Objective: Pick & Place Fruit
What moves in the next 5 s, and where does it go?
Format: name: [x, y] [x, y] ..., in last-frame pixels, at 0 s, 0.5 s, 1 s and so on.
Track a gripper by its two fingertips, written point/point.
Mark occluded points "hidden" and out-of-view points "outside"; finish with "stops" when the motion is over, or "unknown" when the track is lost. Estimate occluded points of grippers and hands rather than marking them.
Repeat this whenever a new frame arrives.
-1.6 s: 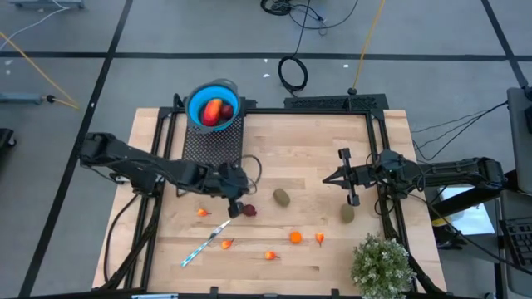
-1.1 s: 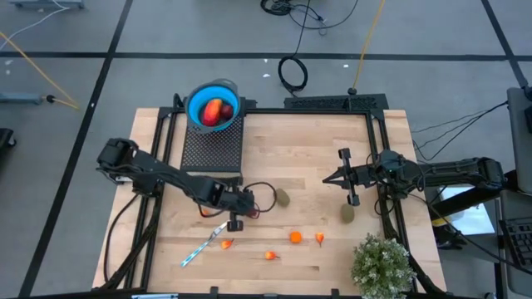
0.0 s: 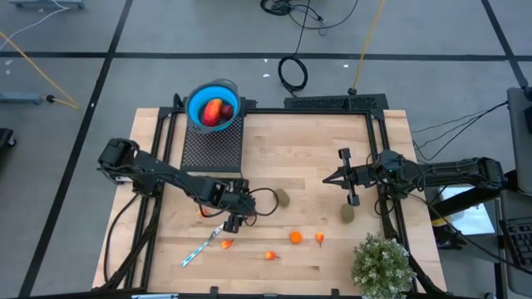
dark red plum: hidden hidden hidden hidden hidden hidden hidden hidden [255, 169] hidden [239, 125]
robot's left gripper: [251, 201]/[247, 218] [253, 203]/[249, 219] [253, 203]/[250, 215] [258, 204]/[255, 214] [262, 188]/[259, 198] [259, 176]/[256, 187] [255, 169]/[254, 181] [256, 169]/[254, 181] [255, 157]/[256, 169] [253, 146]/[255, 157] [237, 119]/[243, 128]
robot's right gripper: [323, 181]/[323, 181] [323, 181]/[323, 181] [323, 181]/[323, 181] [323, 181]/[323, 181] [323, 181]/[323, 181] [323, 181]/[323, 181] [323, 181]/[323, 181] [323, 181]/[323, 181] [323, 173]/[323, 173] [335, 170]/[335, 170] [340, 164]/[340, 164]

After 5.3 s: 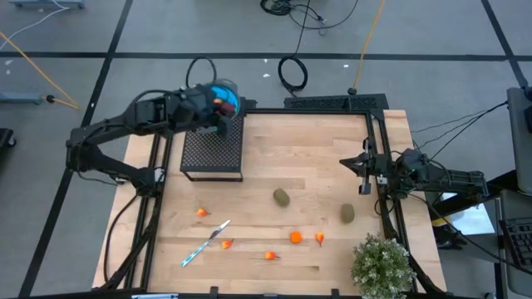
dark red plum: [227, 109] [224, 102] [221, 95] [219, 89] hidden hidden hidden hidden [212, 93] stops
robot's left gripper: [226, 105]/[234, 111] [224, 102]/[232, 106] [216, 91]/[225, 97] [216, 86]/[225, 93] [213, 89]/[223, 94] [207, 94]/[217, 99] [206, 94]/[216, 99] [205, 92]/[217, 99] [203, 89]/[215, 98] [207, 92]/[217, 99] [228, 118]/[231, 123]

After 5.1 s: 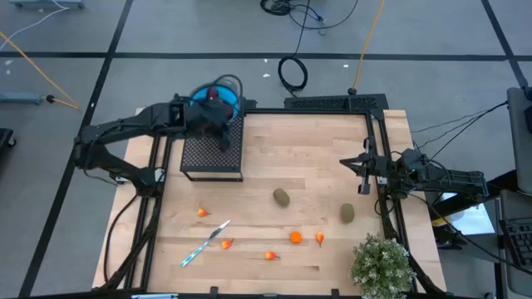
robot's left gripper: [229, 121]/[233, 125] [245, 144]/[245, 144] [254, 171]/[254, 172] [255, 186]/[255, 186] [249, 181]/[249, 182] [234, 178]/[234, 179] [223, 174]/[223, 176] stops
robot's right gripper: [340, 162]/[340, 162] [340, 162]/[340, 162] [340, 162]/[340, 162] [339, 165]/[339, 165] [331, 172]/[331, 172] [322, 175]/[322, 175] [315, 187]/[315, 187] [328, 197]/[328, 197] [336, 199]/[336, 199] [338, 206]/[337, 204] [343, 211]/[335, 203]

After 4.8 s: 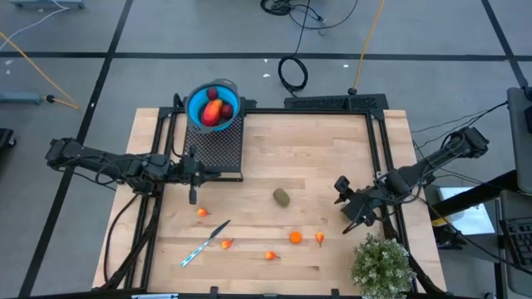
brown kiwi: [347, 213] [347, 213] [347, 214] [348, 214] [348, 214] [346, 215] [343, 216] [339, 213] [333, 203] [324, 182] [320, 174]
robot's right gripper: [341, 210]/[336, 203] [350, 213]/[342, 205] [359, 218]/[349, 211] [356, 215]/[346, 209] [355, 215]/[345, 208] [350, 216]/[340, 210] [349, 217]/[339, 210] [347, 216]/[340, 210] [338, 202]/[333, 196] [329, 179]/[328, 172] [323, 171]/[327, 161]

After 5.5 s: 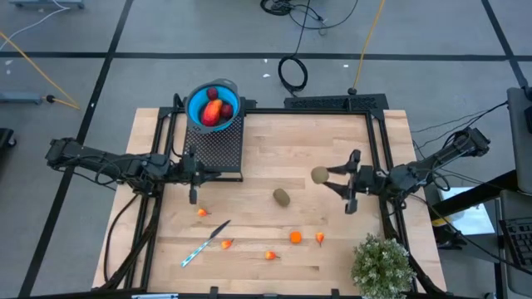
brown kiwi: [319, 175] [335, 213] [343, 237] [324, 226] [300, 202] [293, 190] [288, 181] stops
robot's left gripper: [222, 173]/[222, 174] [222, 173]/[222, 175] [222, 173]/[222, 175] [222, 173]/[222, 175] [222, 173]/[222, 174] [227, 175]/[227, 177] [240, 173]/[239, 187] [262, 175]/[260, 197] [279, 173]/[277, 194] [290, 174]/[287, 195] [294, 176]/[292, 193]
robot's right gripper: [323, 181]/[324, 170] [335, 216]/[328, 207] [352, 240]/[341, 231] [327, 228]/[320, 218] [302, 207]/[302, 197] [294, 197]/[295, 187] [291, 185]/[293, 175] [289, 189]/[291, 178] stops

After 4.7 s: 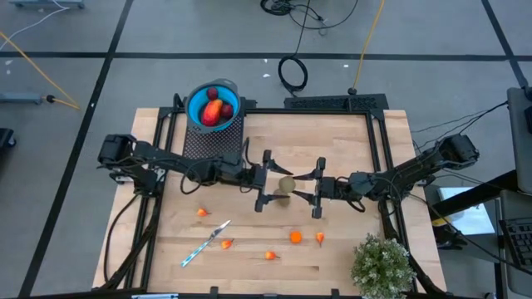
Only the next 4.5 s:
brown kiwi: [287, 184] [287, 184] [284, 176] [267, 150] [247, 119] [230, 95] [222, 94] [215, 93] [218, 98] [221, 104]
robot's left gripper: [293, 175]/[290, 196] [294, 178]/[292, 191] [290, 171]/[290, 185] [278, 144]/[283, 156] [253, 110]/[261, 120] [223, 84]/[234, 93] [216, 88]/[225, 95] [212, 88]/[221, 96] [220, 98]/[228, 105] [219, 103]/[227, 110]
robot's right gripper: [289, 189]/[291, 179] [289, 189]/[291, 179] [289, 192]/[292, 177] [292, 195]/[294, 182] [294, 190]/[294, 188] stops

